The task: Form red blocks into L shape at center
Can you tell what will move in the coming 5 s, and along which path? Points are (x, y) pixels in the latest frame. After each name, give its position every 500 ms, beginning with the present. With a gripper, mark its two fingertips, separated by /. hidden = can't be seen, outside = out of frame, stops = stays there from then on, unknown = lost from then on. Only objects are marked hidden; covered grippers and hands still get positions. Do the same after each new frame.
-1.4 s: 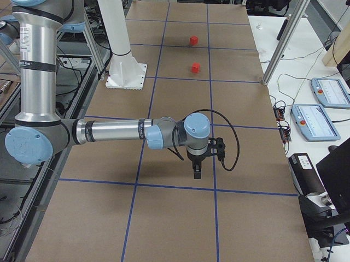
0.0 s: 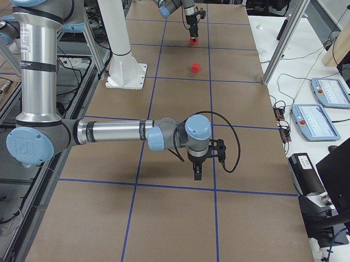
red cube: (195, 68) (195, 68) (195, 68) (195, 68) (195, 68) (195, 68) (196, 68) (197, 69) (200, 73) stops
robot's left gripper: (197, 37)/(195, 42) (194, 51)/(192, 56) (196, 57)/(193, 63) (196, 59)/(193, 66) (195, 61)/(193, 68) (195, 63)/(193, 70) (196, 66)/(194, 71) (197, 66)/(196, 69) (199, 72)/(199, 76) stops

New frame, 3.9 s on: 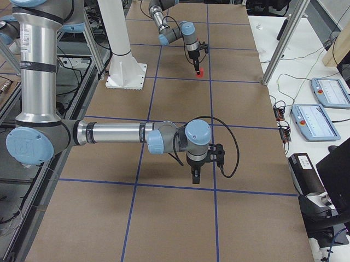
robot's left gripper: (199, 71)/(199, 75) (199, 73)/(199, 77) (199, 73)/(199, 77) (199, 70)/(199, 77) (203, 62)/(204, 68) (208, 41)/(208, 48) (210, 31)/(210, 37) stops
robot's right gripper: (195, 161)/(195, 180) (195, 161)/(195, 180) (195, 161)/(195, 180) (196, 160)/(196, 179) (198, 150)/(200, 168) (193, 136)/(201, 150) (186, 132)/(196, 143) (187, 132)/(198, 142) (188, 134)/(199, 144) (187, 137)/(197, 147) (189, 140)/(195, 145)

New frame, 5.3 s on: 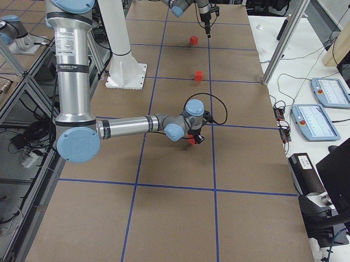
red cube: (193, 139) (197, 120) (198, 102) (193, 83) (189, 71) (186, 70) (185, 70) (186, 71) (188, 72) stops
robot's left gripper: (209, 31)/(209, 37) (211, 27)/(210, 34) (213, 19)/(211, 26) stops
robot's right gripper: (190, 136)/(196, 142) (195, 121)/(200, 128) (197, 96)/(200, 103) (194, 77)/(196, 83) (186, 68)/(186, 73) (183, 66)/(183, 71) (185, 70)/(184, 75) (187, 71)/(186, 76) (188, 72)/(188, 77) stops

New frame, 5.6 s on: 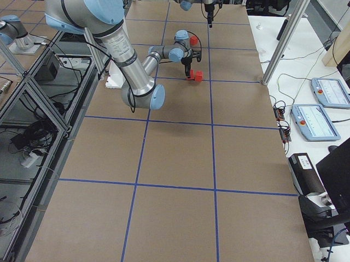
robot's left gripper: (212, 21)/(211, 27) (212, 21)/(211, 27) (212, 21)/(211, 27) (207, 24)/(206, 30) (200, 26)/(200, 31) (198, 27)/(196, 33) (199, 31)/(195, 36) (199, 32)/(194, 37) (199, 32)/(195, 38) (198, 33)/(193, 39) (197, 35)/(192, 41)
robot's right gripper: (190, 73)/(190, 78) (190, 72)/(190, 79) (192, 69)/(192, 77) (197, 66)/(197, 75) (202, 70)/(201, 79) (202, 74)/(202, 84) (204, 78)/(205, 87) stops

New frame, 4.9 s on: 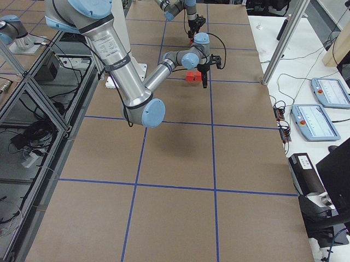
red cube: (194, 40) (194, 40) (194, 40) (194, 40) (194, 41) (195, 44) (197, 47) (202, 58) hidden hidden hidden
robot's left gripper: (197, 35)/(192, 41) (197, 36)/(192, 42) (197, 39)/(193, 43) (196, 40)/(193, 43) (198, 40)/(197, 44) (198, 41)/(201, 44) (197, 50)/(203, 51) (200, 60)/(206, 60) (199, 63)/(205, 63) (197, 65)/(203, 66) (196, 67)/(202, 68)
robot's right gripper: (204, 78)/(205, 88) (204, 78)/(205, 88) (204, 79)/(205, 89) (204, 79)/(205, 89) (205, 80)/(206, 89) (209, 86)/(211, 97) (207, 98)/(211, 109) (202, 100)/(206, 112) stops

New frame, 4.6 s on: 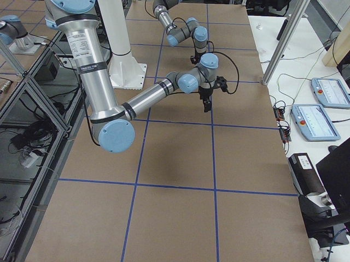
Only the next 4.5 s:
robot's left gripper: (197, 66)/(203, 67) (195, 68)/(202, 68) (194, 68)/(201, 69) (193, 69)/(200, 69) (192, 68)/(201, 69) (191, 67)/(203, 68) (192, 65)/(203, 66) (191, 62)/(201, 64) (195, 64)/(195, 64) (195, 65)/(195, 65)

